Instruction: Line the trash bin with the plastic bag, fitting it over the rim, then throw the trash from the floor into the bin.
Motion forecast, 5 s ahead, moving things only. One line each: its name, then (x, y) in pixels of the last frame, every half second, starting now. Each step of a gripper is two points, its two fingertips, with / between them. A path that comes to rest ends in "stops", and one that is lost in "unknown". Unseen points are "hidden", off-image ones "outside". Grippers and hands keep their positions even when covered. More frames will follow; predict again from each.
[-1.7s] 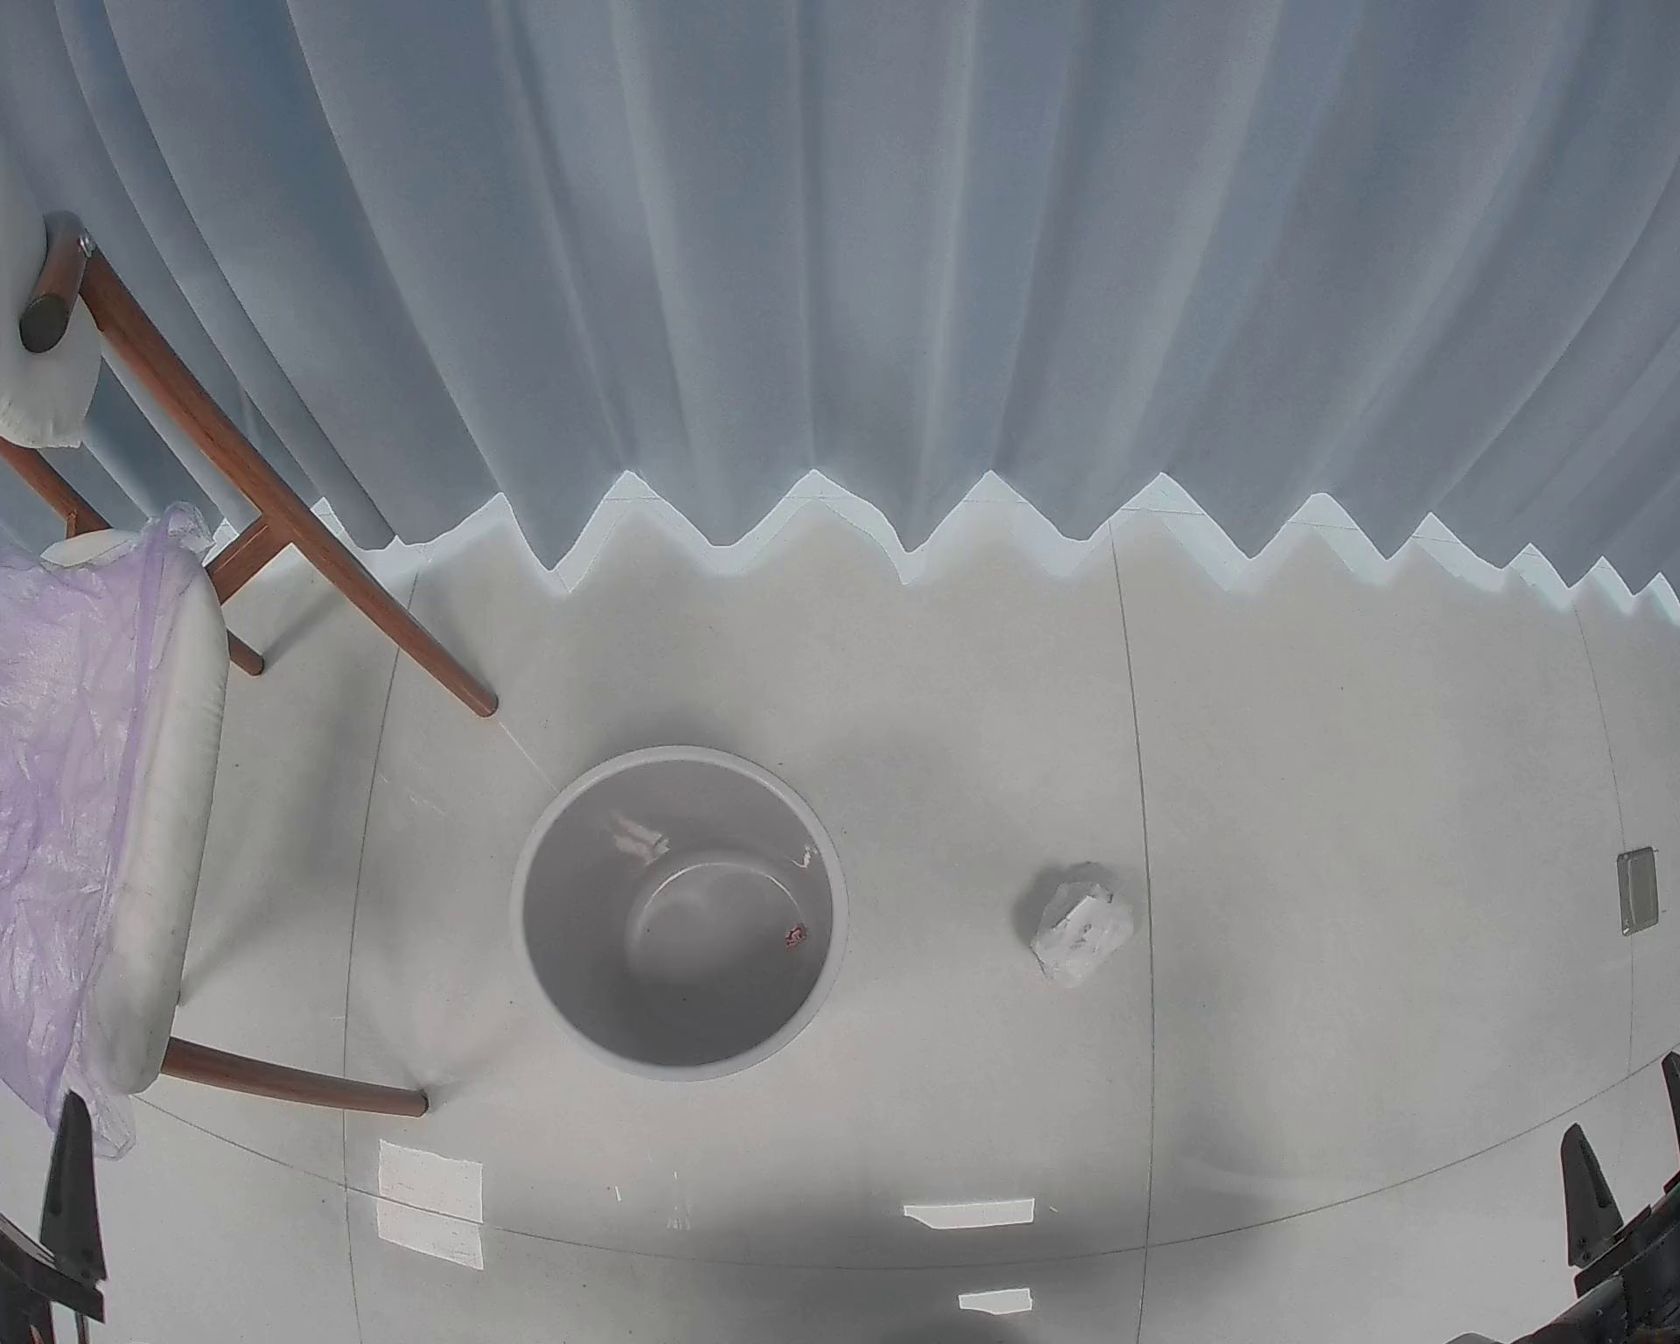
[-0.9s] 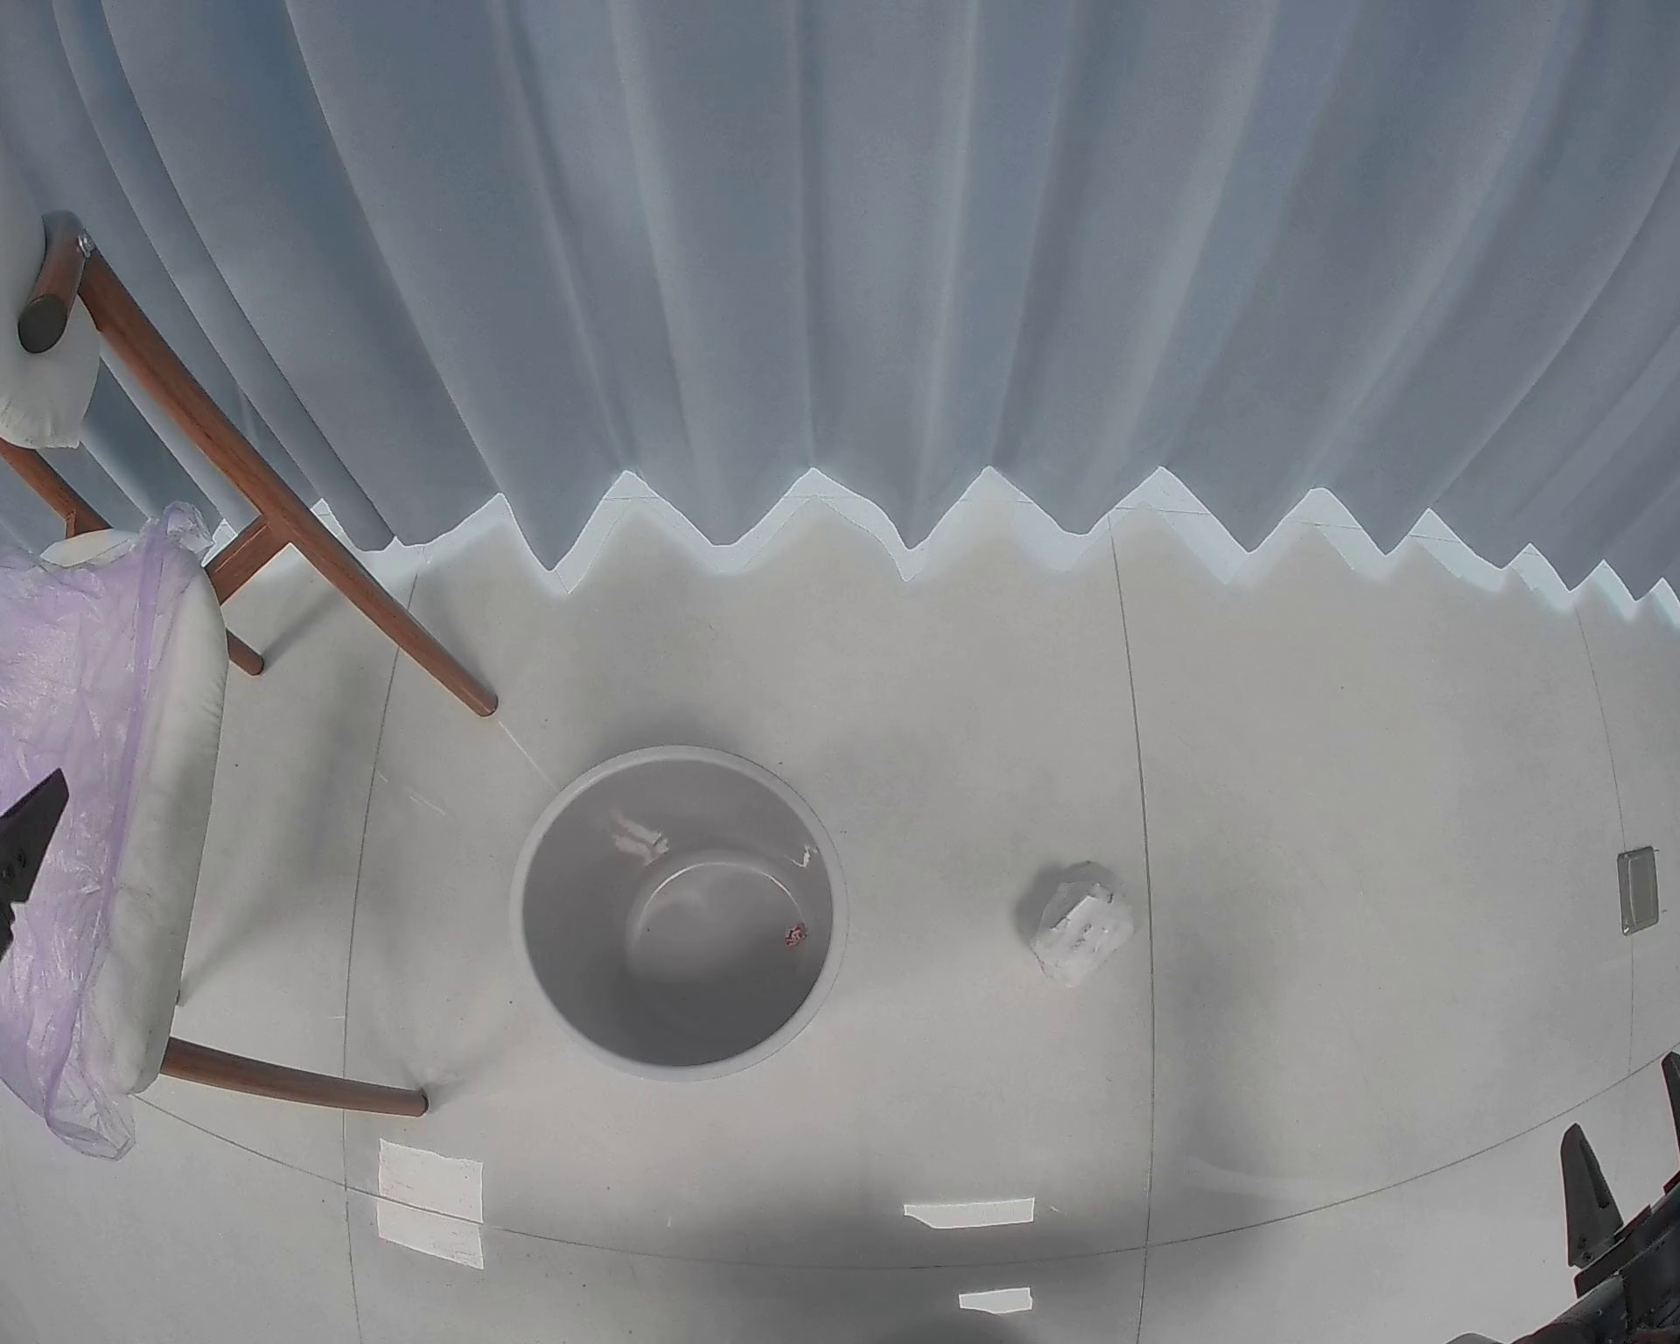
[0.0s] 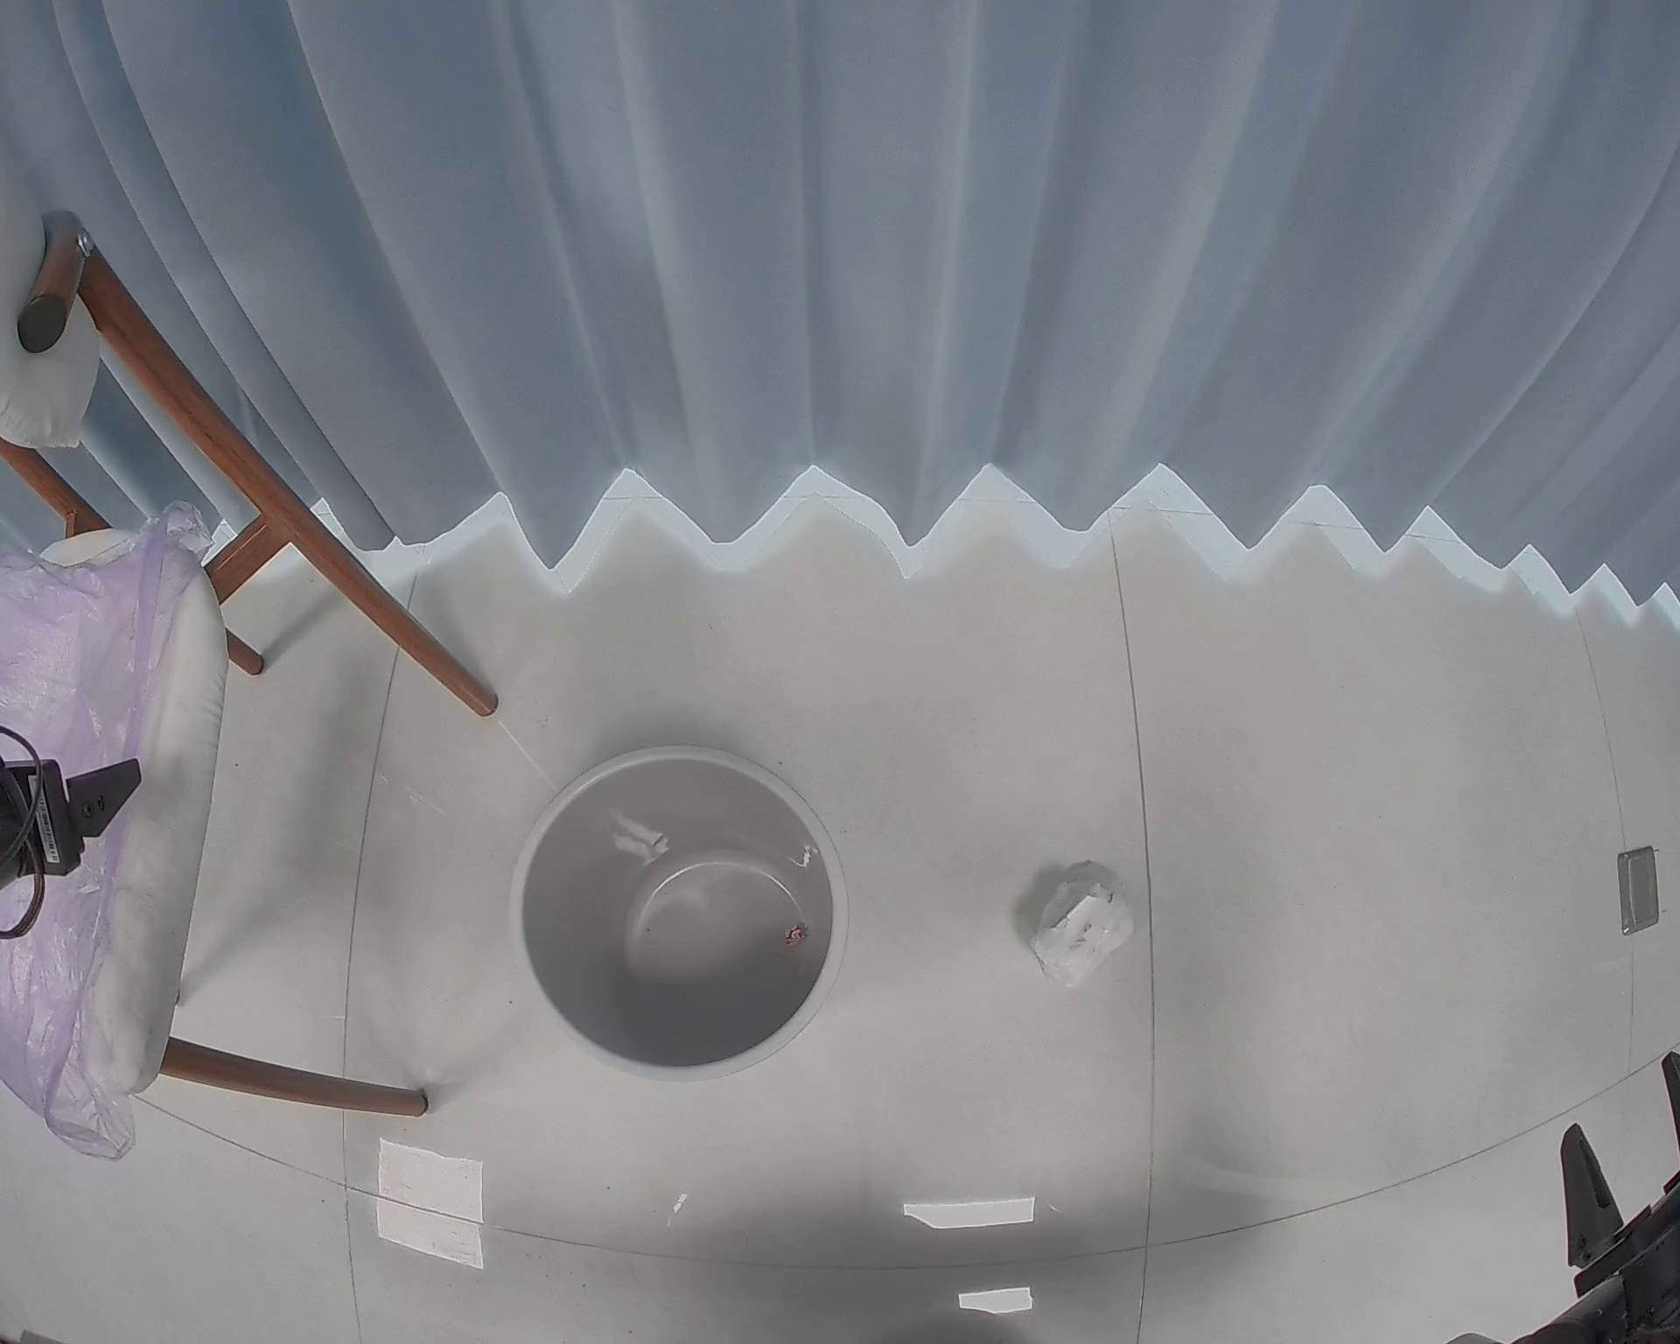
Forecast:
translucent purple plastic bag: (47, 801) (50, 803) (52, 806) (151, 823) (249, 840) (364, 856) (478, 871) (649, 958) (724, 994) (742, 999) (672, 961)
robot's left gripper: (37, 774)/(134, 770) (74, 774)/(164, 774) (127, 797)/(132, 797) (199, 794)/(203, 796) (363, 819)/(367, 824) (540, 900)/(542, 908) (600, 948)/(602, 958) (744, 935)/(747, 946) (726, 924)/(729, 933) (473, 807)/(476, 811) (341, 727)/(345, 728)

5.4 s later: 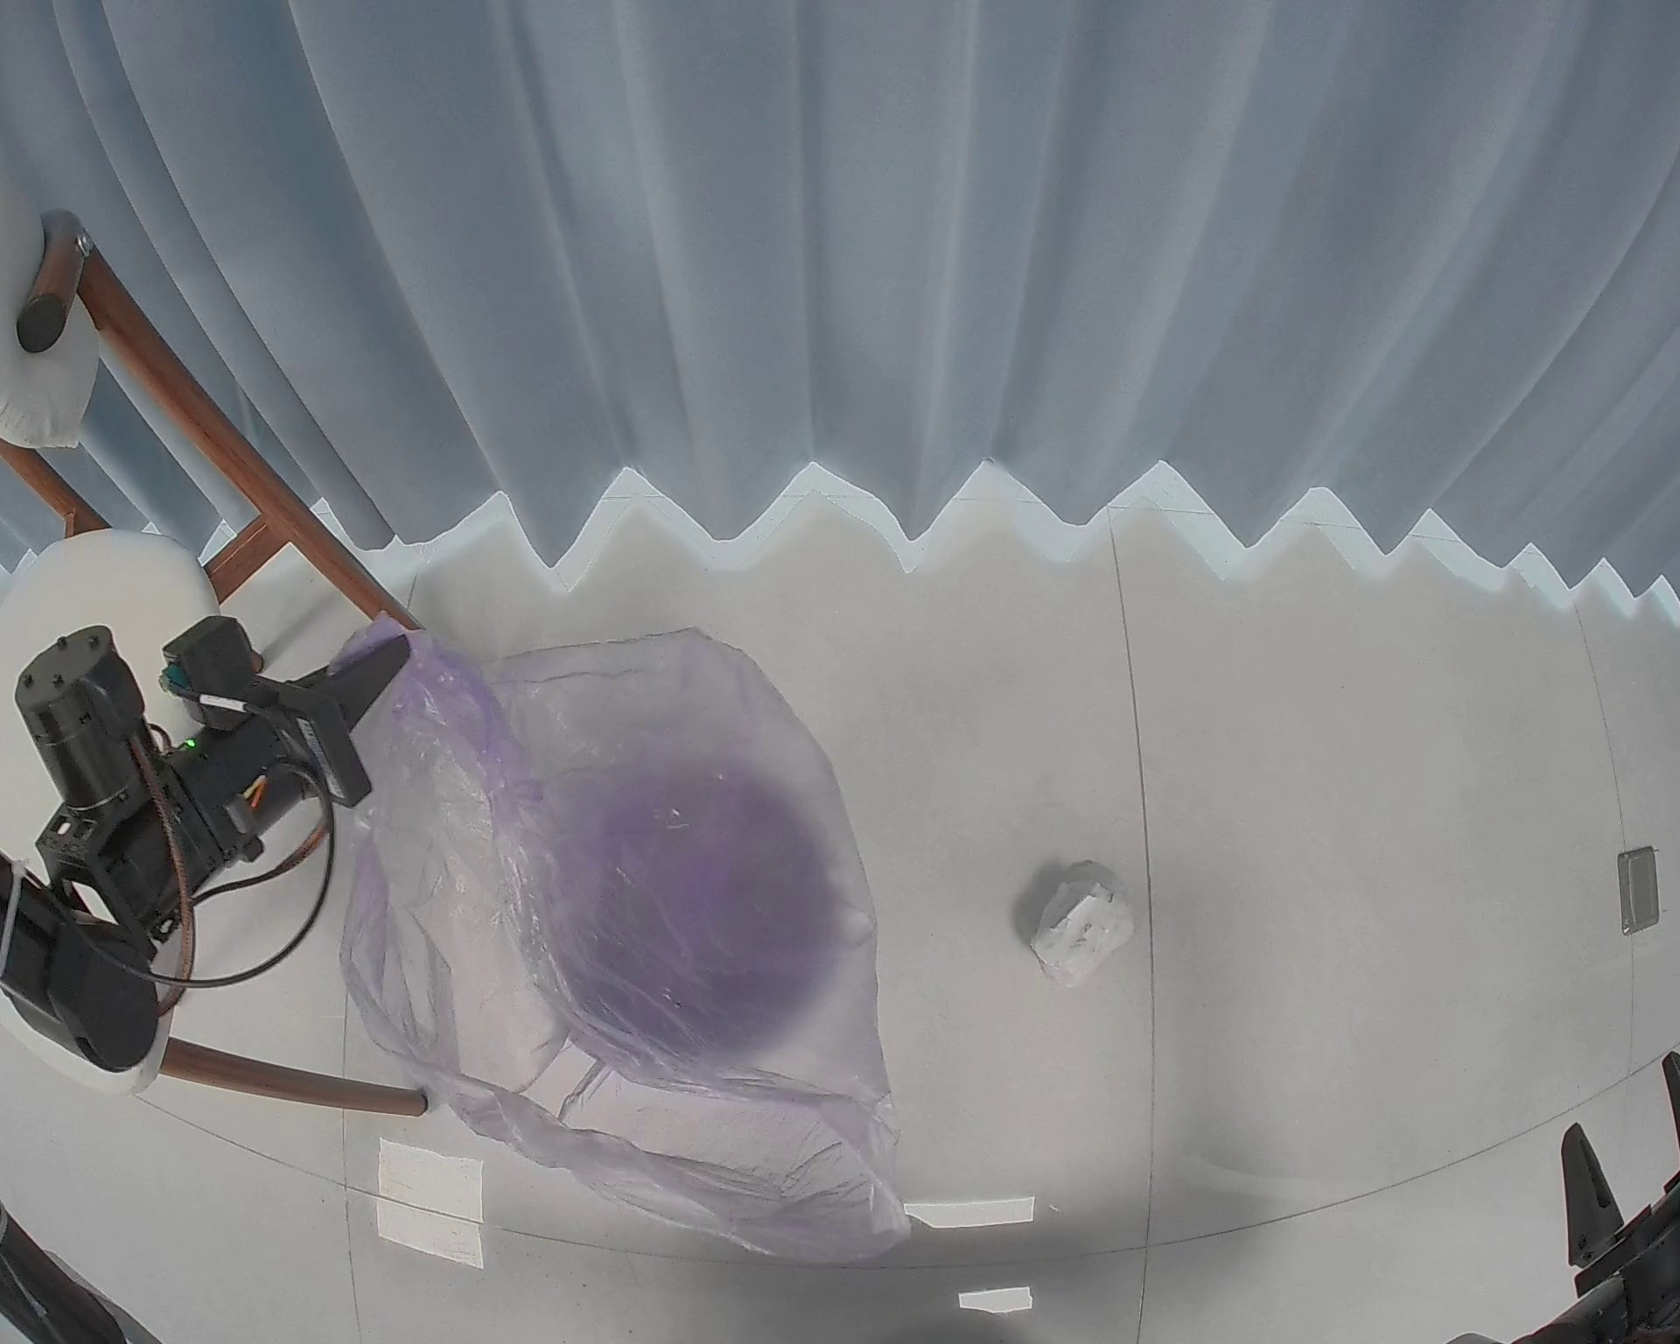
translucent purple plastic bag: (630, 940) (668, 940) (695, 953) (683, 951) (694, 979) (724, 991) (754, 1003) (778, 1029) (779, 1066) (770, 1060) (765, 1011)
robot's left gripper: (403, 647)/(409, 648) (468, 688)/(474, 688) (460, 684)/(465, 685) (418, 663)/(423, 663) (435, 728)/(440, 728) (440, 744)/(446, 745) (449, 738)/(454, 739) (544, 793)/(550, 795) (546, 802)/(552, 803) (554, 818)/(560, 819) (552, 670)/(558, 670)
robot's right gripper: (1575, 1132)/(1666, 1066) (1609, 1098)/outside (1645, 884)/outside (1352, 811)/(1444, 806) (985, 735)/(1083, 752) (762, 709)/(769, 710) (749, 722)/(756, 723) (804, 765)/(811, 765) (756, 951)/(763, 950) (786, 896)/(793, 895) (1045, 839)/(1052, 839)

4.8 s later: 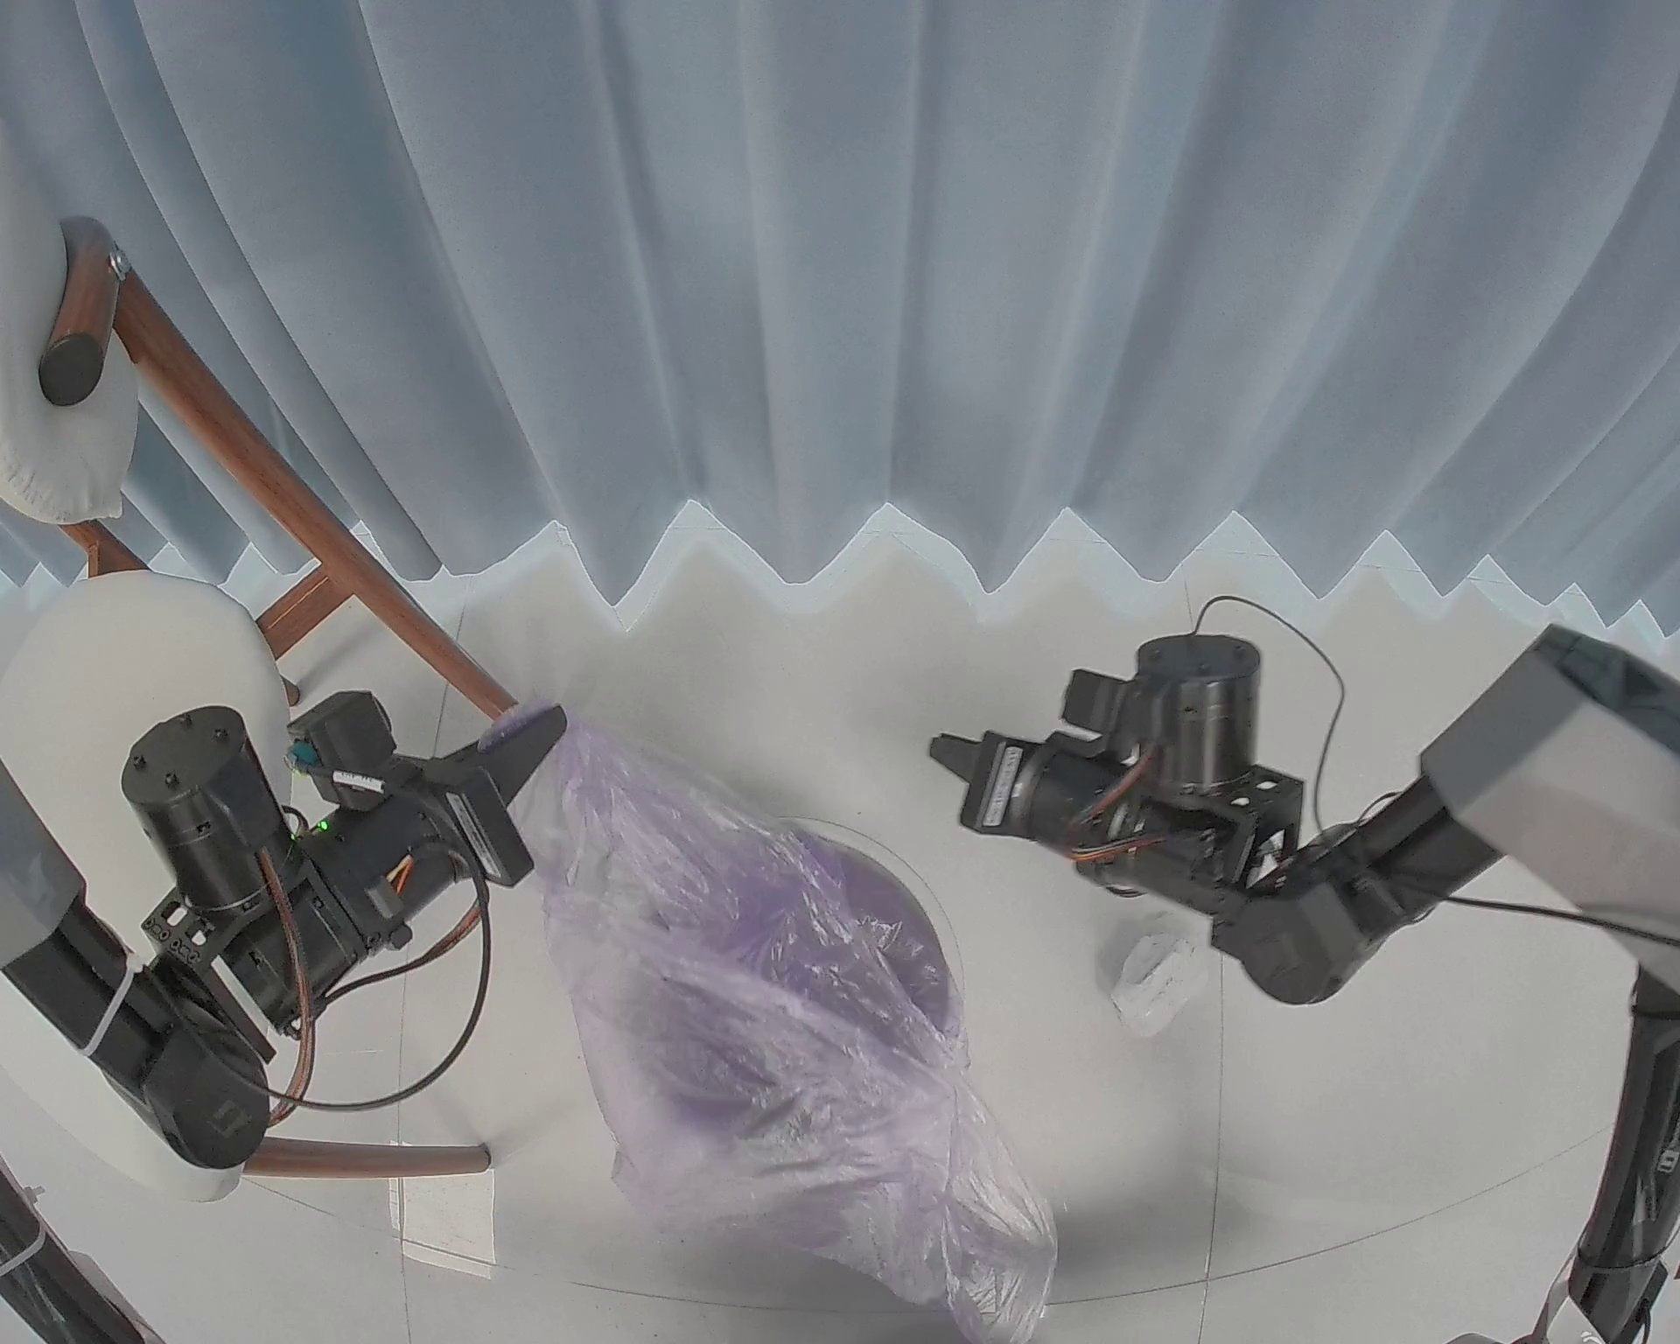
translucent purple plastic bag: (774, 1029) (758, 991) (760, 986) (736, 985) (741, 987) (743, 987) (750, 985) (774, 975) (814, 965) (830, 962) (830, 955)
robot's left gripper: (552, 717)/(558, 717) (558, 627)/(563, 626) (595, 613)/(602, 612) (607, 618)/(613, 618) (619, 628)/(625, 627) (634, 626)/(641, 625) (635, 626)/(641, 626) (654, 620)/(661, 620) (635, 641)/(756, 646) (609, 833)/(739, 865) (572, 1088)/(613, 1120)
robot's right gripper: (940, 754)/(946, 755) (1162, 1084)/(1168, 1082) (1012, 1201)/(1018, 1197) (862, 1098)/(869, 1099) (971, 949)/(1040, 967) (891, 966)/(999, 972) (858, 957)/(900, 960) (943, 902)/(949, 903) (1032, 874)/(1038, 875) (1028, 866)/(1035, 866) (1013, 866)/(1019, 866)

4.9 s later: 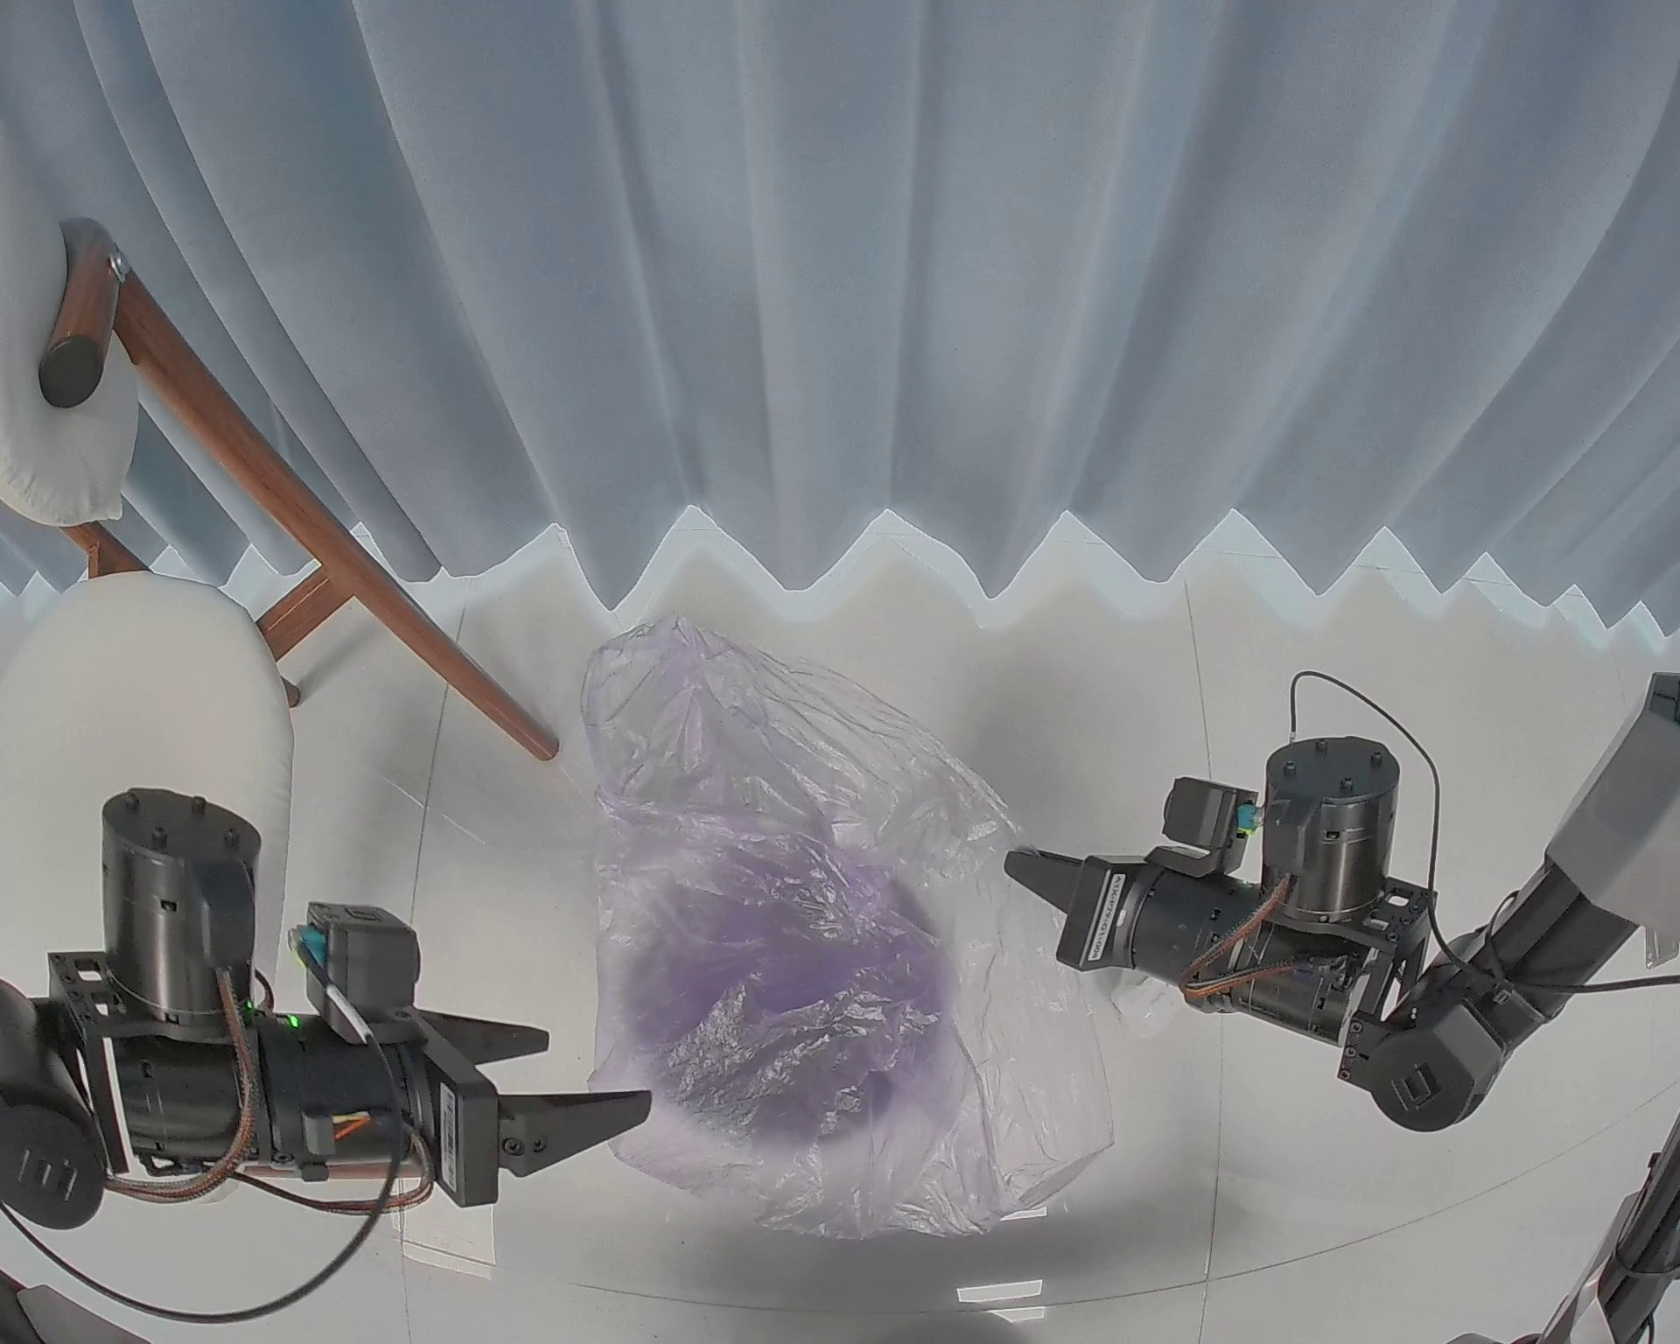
translucent purple plastic bag: (830, 955) (830, 952) (830, 933) (821, 906) (809, 904) (811, 906) (813, 908) (814, 916) (811, 940) (814, 928) (817, 893)
robot's left gripper: (549, 1041)/(642, 1103) (619, 1179)/(625, 1184) (687, 1118)/(693, 1121) (772, 1031)/(777, 1033) (749, 1068)/(755, 1070) (652, 1051)/(735, 1087) (692, 935)/(810, 836) (713, 924)/(793, 786) (759, 880)/(769, 865) (677, 925)/(683, 919) (609, 995)/(617, 993)
robot's right gripper: (1015, 868)/(1022, 868) (1010, 865)/(1016, 865) (1015, 844)/(1022, 844) (1025, 828)/(1031, 828) (1018, 844)/(1024, 844) (1015, 857)/(1021, 857) (1016, 865)/(1023, 865) (1016, 879)/(1022, 879) (1018, 877)/(1025, 877) (1037, 830)/(1044, 830) (1068, 790)/(1074, 791)

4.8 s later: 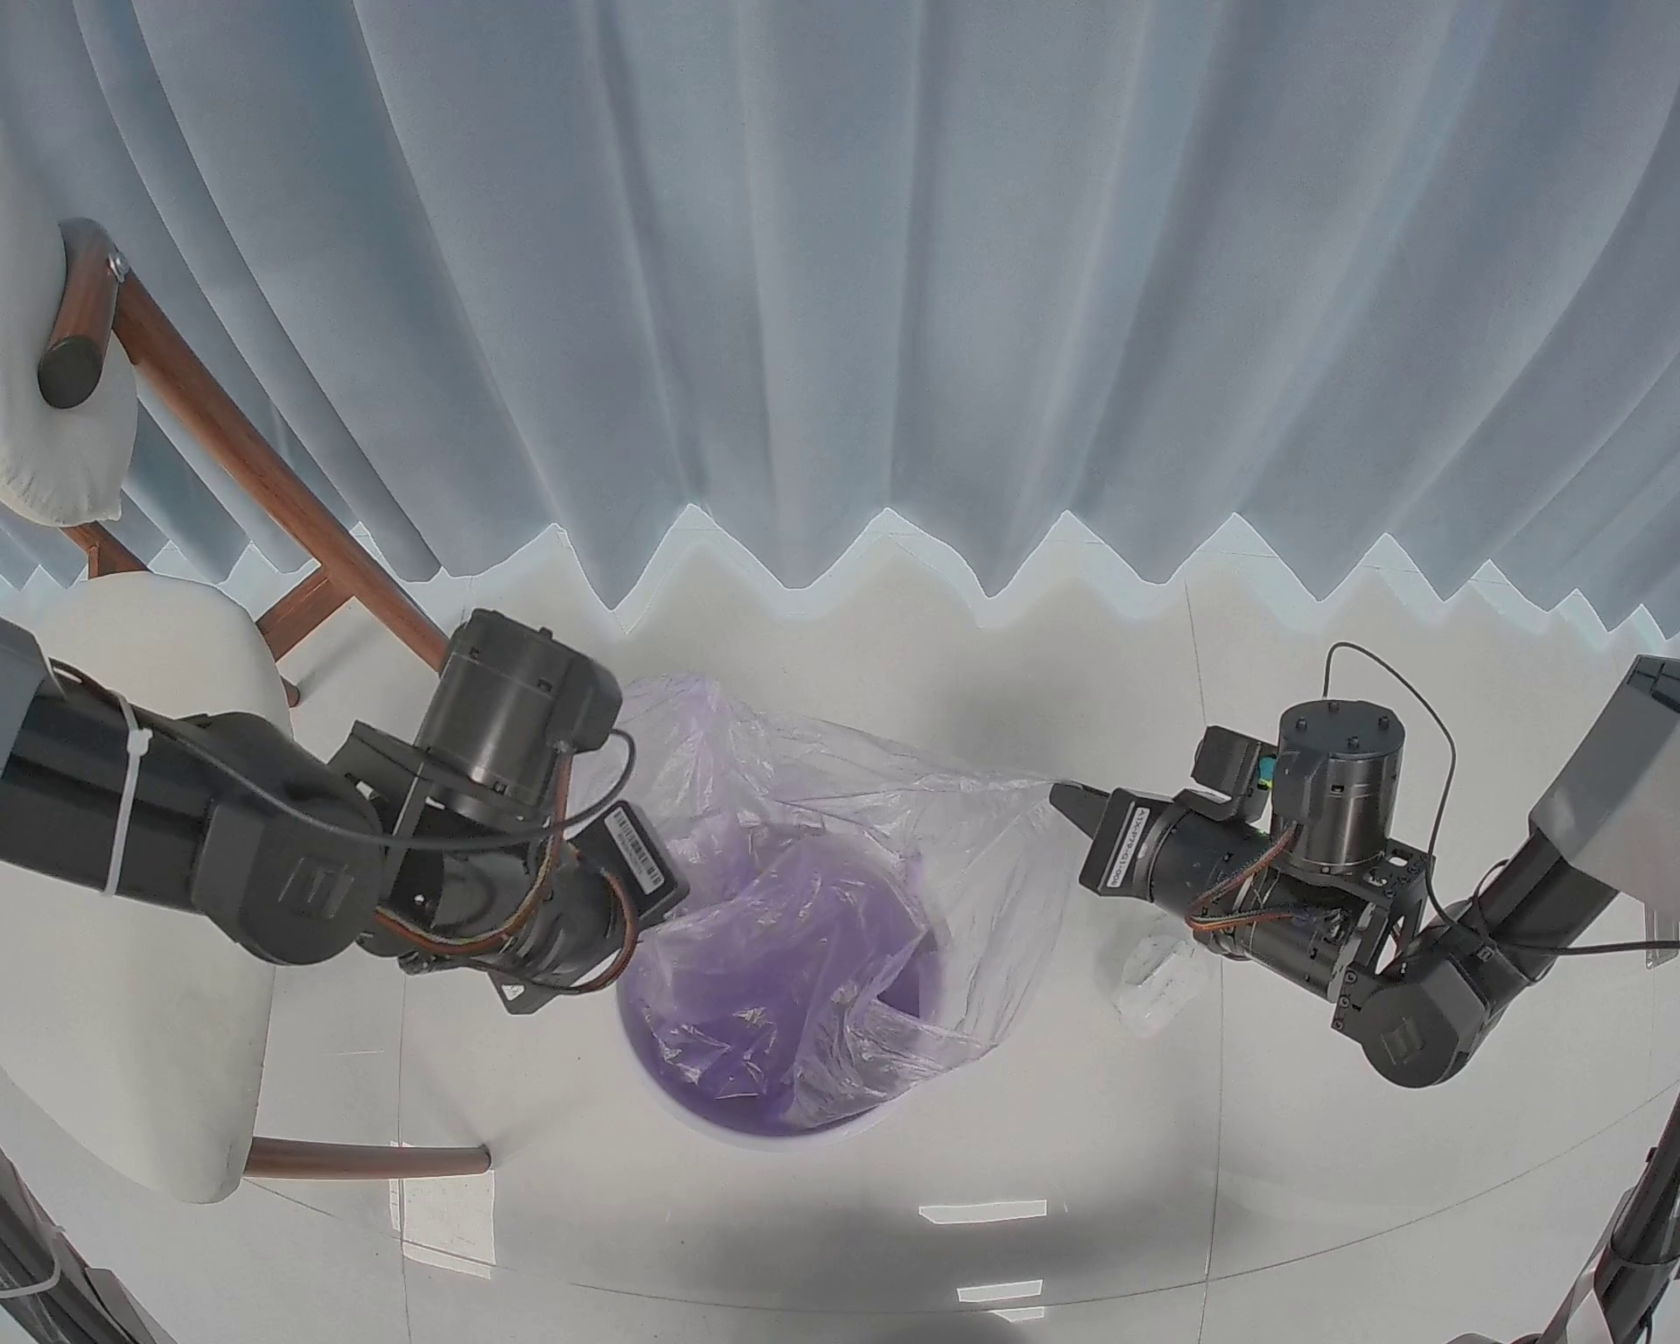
translucent purple plastic bag: (819, 898) (814, 885) (809, 871) (810, 886) (814, 887) (814, 888) (814, 901) (804, 951) (763, 1009) (753, 1025) (763, 1030)
robot's left gripper: (651, 929)/(658, 924) (580, 976)/(587, 975) (582, 909)/(589, 906) (578, 940)/(584, 937) (570, 950)/(576, 948) (573, 949)/(580, 947) (555, 974)/(562, 973) (511, 1025)/(517, 1027) (484, 1072)/(489, 1077) (494, 1077)/(498, 1082) (518, 1101)/(523, 1106)
robot's right gripper: (1061, 798)/(1066, 799) (1070, 774)/(1075, 775) (1072, 723)/(1077, 725) (1069, 780)/(1076, 782) (1070, 818)/(1155, 861) (1020, 851)/(1111, 889) (1047, 964)/(1060, 967) (1037, 1104)/(1043, 1103) (967, 1205)/(973, 1201) (980, 1203)/(987, 1199) (990, 1160)/(997, 1158)

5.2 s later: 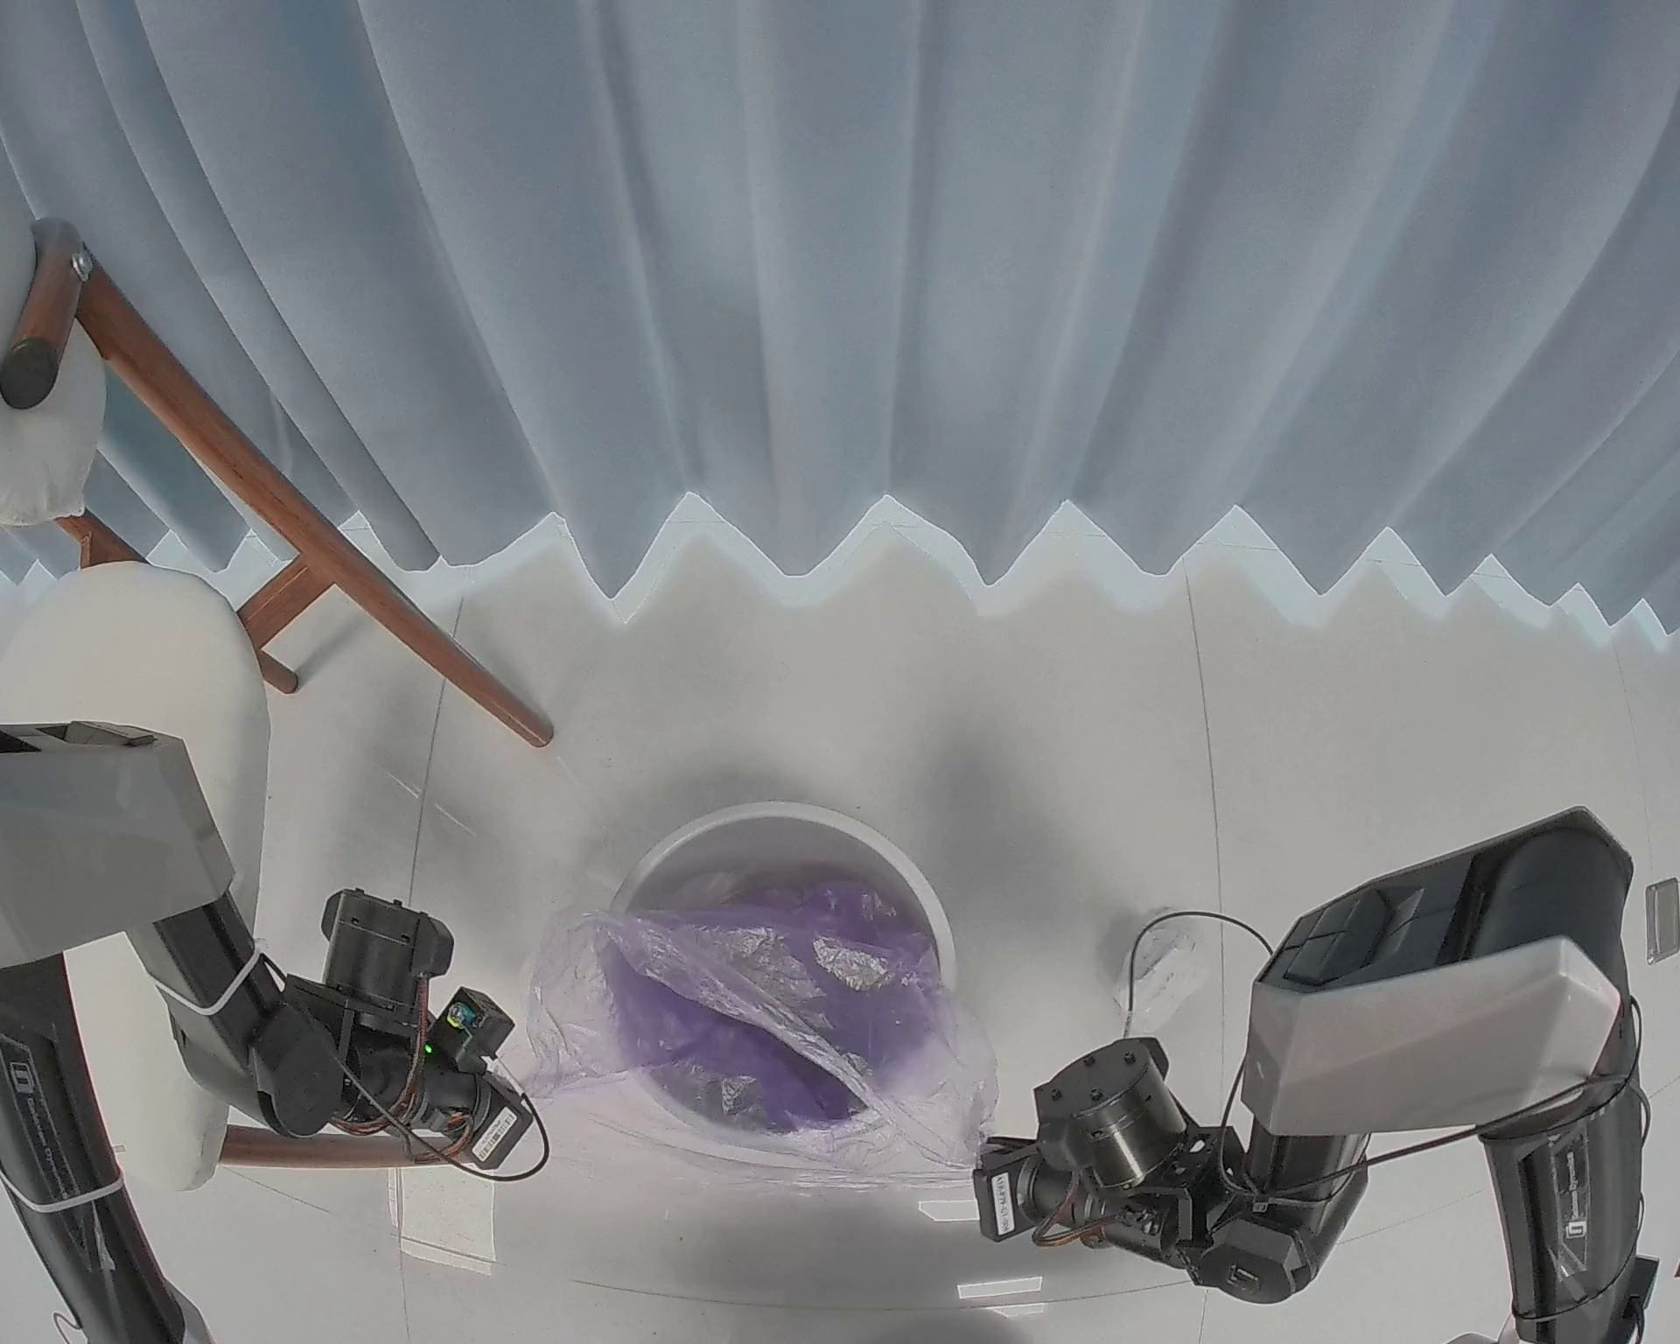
translucent purple plastic bag: (766, 1032) (756, 1013) (760, 1022) (778, 1022) (778, 1015) (772, 987) (766, 953) (777, 942) (774, 979) stops
robot's left gripper: (517, 1093)/(521, 1097) (515, 1064)/(520, 1069) (471, 1029)/(566, 1119) (468, 945)/(575, 1044) (509, 871)/(621, 957) (604, 852)/(612, 857) (628, 791)/(634, 793) (633, 808)/(639, 810) (606, 845)/(612, 846) (533, 798)/(654, 818) (525, 933)/(654, 965)
robot's right gripper: (989, 1154)/(996, 1151) (994, 1128)/(1001, 1125) (959, 1151)/(1079, 1111) (967, 1061)/(1091, 1008) (968, 915)/(1090, 884) (1007, 879)/(1023, 875) (993, 800)/(1000, 799) (1008, 792)/(1013, 792) (994, 844)/(999, 843) (1001, 859)/(1100, 860) (1014, 953)/(1117, 949)

